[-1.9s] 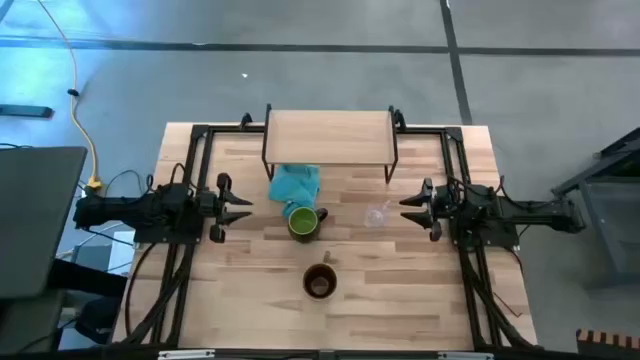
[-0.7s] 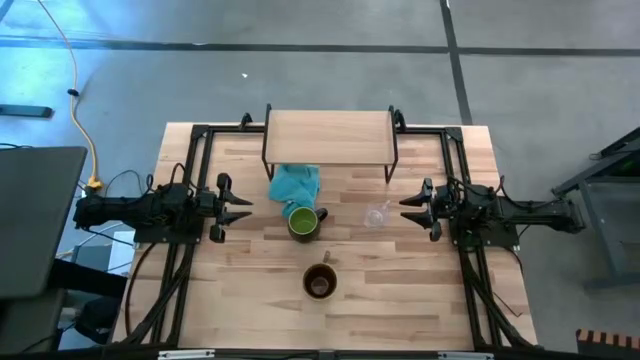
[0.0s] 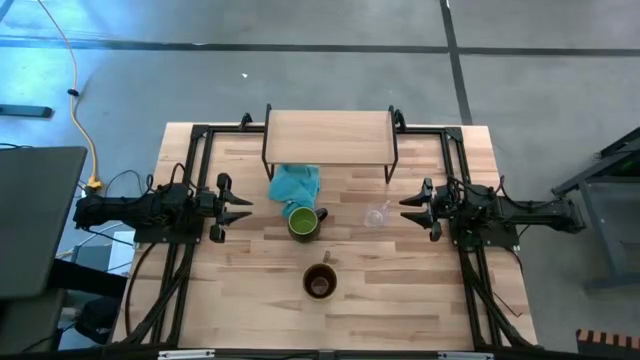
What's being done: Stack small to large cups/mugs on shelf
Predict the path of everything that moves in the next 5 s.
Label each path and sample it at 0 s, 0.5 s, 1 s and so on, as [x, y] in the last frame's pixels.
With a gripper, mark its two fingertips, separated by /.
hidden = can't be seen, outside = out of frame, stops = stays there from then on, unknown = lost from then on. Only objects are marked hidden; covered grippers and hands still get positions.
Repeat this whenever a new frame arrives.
robot's left gripper: [252, 205]/[251, 212] [252, 205]/[251, 212] [251, 204]/[250, 211] [246, 199]/[243, 204] [244, 197]/[241, 202] [245, 197]/[242, 202] [246, 195]/[243, 199] [246, 191]/[243, 194] [248, 193]/[246, 196] [250, 194]/[248, 198] [252, 197]/[251, 201]
robot's right gripper: [400, 214]/[399, 204] [400, 214]/[399, 204] [401, 212]/[399, 203] [404, 206]/[401, 201] [409, 189]/[404, 187] [409, 188]/[405, 185] [408, 191]/[404, 188] [402, 191]/[401, 188] [404, 201]/[402, 191] [392, 197]/[394, 187] [384, 213]/[386, 202]

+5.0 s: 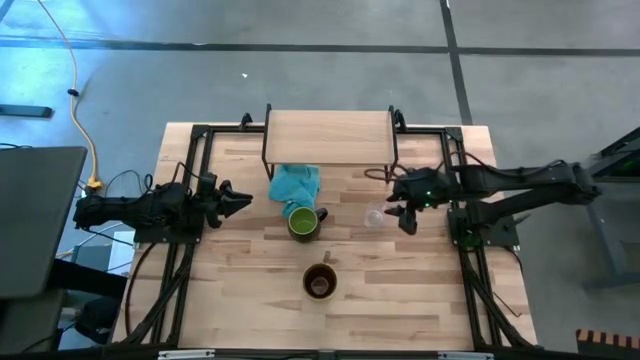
small clear plastic cup: [376, 215] [376, 215] [376, 215] [376, 215] [376, 215] [371, 215] [359, 216] [355, 216] [355, 218] [351, 216] [347, 214]
robot's right gripper: [384, 213]/[386, 202] [393, 212]/[392, 200] [398, 214]/[397, 203] [393, 207]/[393, 195] [390, 206]/[390, 195] [385, 209]/[385, 198] [389, 211]/[388, 201] [377, 213]/[376, 203] [369, 217]/[368, 206] [362, 217]/[362, 207] [358, 215]/[358, 205]

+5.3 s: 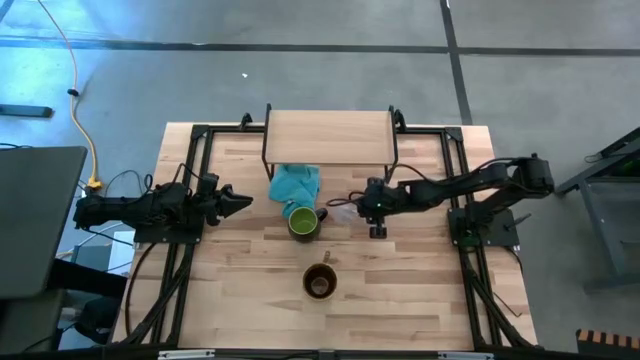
small clear plastic cup: [344, 213] [346, 215] [343, 216] [346, 217] [357, 216] [368, 215] [386, 214] [389, 218] [391, 224] stops
robot's right gripper: [358, 216]/[358, 210] [353, 212]/[353, 206] [351, 213]/[351, 206] [350, 214]/[350, 214] [359, 215]/[359, 215] [374, 206]/[374, 206] [404, 202]/[404, 202] [404, 208]/[404, 208] [408, 215]/[408, 215] stops

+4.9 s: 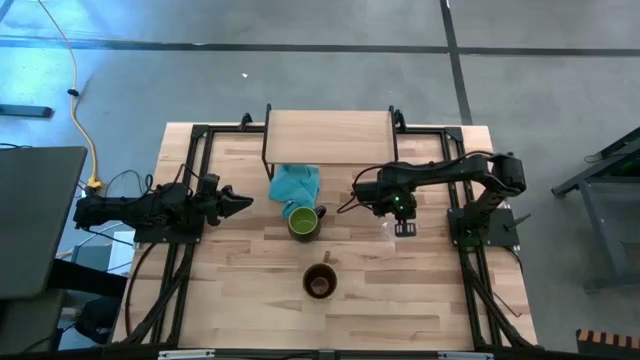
robot's right gripper: [409, 217]/[409, 217] [407, 219]/[407, 217] [404, 220]/[404, 219] [403, 223]/[403, 221] [399, 226]/[399, 221] [399, 224]/[399, 219] stops

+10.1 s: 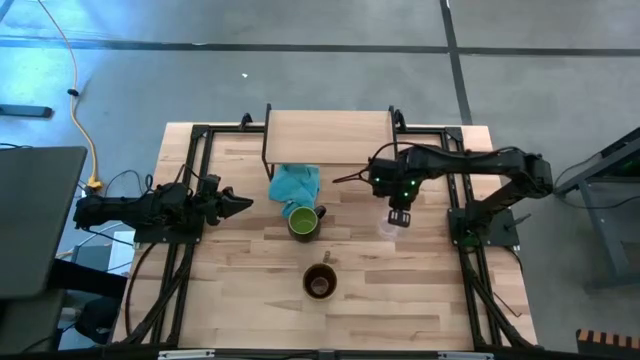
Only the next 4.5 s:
small clear plastic cup: [389, 226] [390, 214] [385, 200] [367, 169] [372, 154] [371, 143] [371, 138] stops
robot's right gripper: [395, 209]/[395, 209] [399, 195]/[399, 195] [395, 180]/[395, 180] [378, 149]/[378, 149] [380, 135]/[380, 135] [379, 124]/[379, 124] [380, 120]/[380, 120] stops

